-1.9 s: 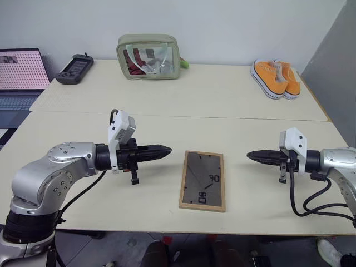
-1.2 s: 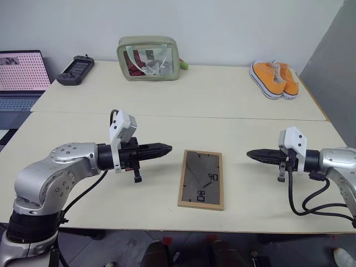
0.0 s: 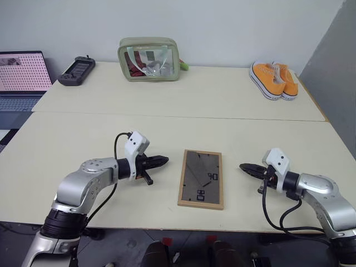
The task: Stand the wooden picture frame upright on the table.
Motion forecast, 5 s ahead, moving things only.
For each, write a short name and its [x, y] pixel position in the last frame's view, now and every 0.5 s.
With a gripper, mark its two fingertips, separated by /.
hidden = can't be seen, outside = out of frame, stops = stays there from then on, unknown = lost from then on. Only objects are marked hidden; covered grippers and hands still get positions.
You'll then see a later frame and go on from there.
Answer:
left gripper: [169, 159]/[168, 159] [172, 176]/[170, 177] [179, 180]/[177, 181] [186, 185]/[183, 186] [182, 186]/[179, 187] [186, 189]/[182, 190] [189, 188]/[184, 189] [182, 199]/[177, 201] [185, 195]/[181, 197] [185, 193]/[181, 196] [185, 190]/[181, 193]
right gripper: [240, 166]/[240, 165] [243, 166]/[244, 165] [236, 165]/[237, 164] [230, 164]/[230, 163] [229, 167]/[230, 166] [220, 165]/[221, 164] [218, 163]/[219, 162] [229, 175]/[230, 174] [224, 181]/[225, 180] [224, 184]/[224, 182] [217, 180]/[217, 179]

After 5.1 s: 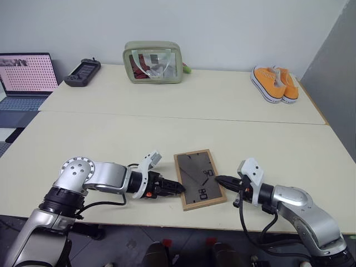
wooden picture frame: [200, 179] [200, 179] [193, 176] [189, 173] [192, 167] [189, 159] [184, 123] [192, 106] [204, 100] stops
left gripper: [185, 190]/[181, 192] [185, 189]/[182, 191] [186, 187]/[183, 189] [186, 183]/[183, 186] [185, 174]/[182, 177] [182, 166]/[179, 168] [175, 133]/[172, 133] [181, 120]/[176, 116] [192, 117]/[186, 111] stops
right gripper: [215, 179]/[216, 177] [223, 181]/[224, 180] [215, 178]/[215, 177] [210, 177]/[210, 176] [212, 176]/[212, 175] [213, 170]/[214, 169] [225, 156]/[226, 155] [220, 117]/[223, 113] [207, 110]/[214, 102] [211, 105]/[218, 97] [211, 106]/[220, 99]

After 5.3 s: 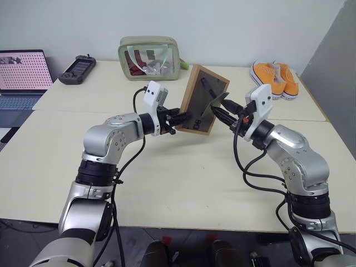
wooden picture frame: [202, 100] [200, 105] [195, 113] [201, 127] [206, 132] [206, 134] [205, 134] [206, 132] [203, 132] [197, 123] [196, 100]
left gripper: [191, 115]/[186, 111] [189, 119]/[185, 117] [186, 125]/[182, 125] [192, 135]/[188, 136] [196, 138]/[192, 139] [194, 140]/[191, 142] [193, 140]/[190, 141] [194, 138]/[190, 139] [193, 133]/[188, 138] [174, 124]/[163, 120] [153, 125]/[137, 117]
right gripper: [211, 107]/[221, 101] [225, 119]/[235, 108] [241, 134]/[253, 117] [236, 133]/[244, 116] [229, 131]/[234, 114] [227, 133]/[230, 118] [227, 133]/[228, 121] [228, 132]/[228, 120] [226, 131]/[226, 121] [219, 127]/[219, 117] [210, 119]/[215, 110]

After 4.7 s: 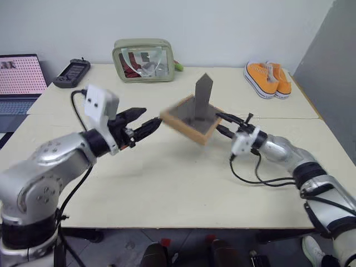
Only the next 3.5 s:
wooden picture frame: [194, 117] [198, 88] [198, 118] [205, 122] [214, 126] [217, 125] stops
left gripper: [161, 119]/[146, 110] [147, 130]/[131, 121] [145, 135]/[128, 126] [144, 129]/[127, 120] [148, 135]/[132, 126] [153, 133]/[137, 123] [162, 135]/[148, 125] [168, 136]/[155, 125]
right gripper: [215, 126]/[216, 114] [207, 115]/[214, 107] [205, 137]/[212, 132] [207, 145]/[214, 140] [211, 149]/[218, 145] [210, 156]/[221, 150] [226, 150]/[237, 139] [236, 147]/[247, 133]

